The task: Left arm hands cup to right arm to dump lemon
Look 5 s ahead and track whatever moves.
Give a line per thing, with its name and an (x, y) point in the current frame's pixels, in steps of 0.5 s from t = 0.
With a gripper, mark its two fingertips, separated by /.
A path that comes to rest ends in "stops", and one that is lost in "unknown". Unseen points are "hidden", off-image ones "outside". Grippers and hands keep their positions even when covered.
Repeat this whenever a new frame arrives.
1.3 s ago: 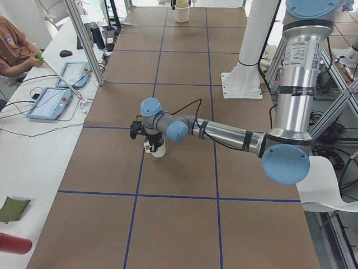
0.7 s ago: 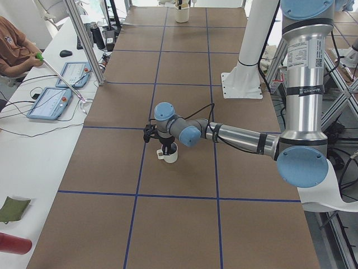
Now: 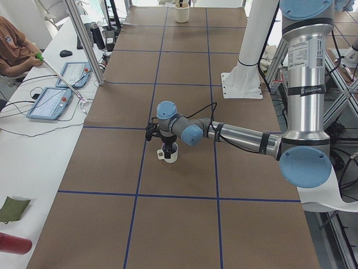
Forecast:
robot's left gripper: (168, 157)/(171, 143) (154, 164)/(161, 150) (147, 184)/(154, 166) (148, 197)/(155, 178) (148, 190)/(155, 172) stops

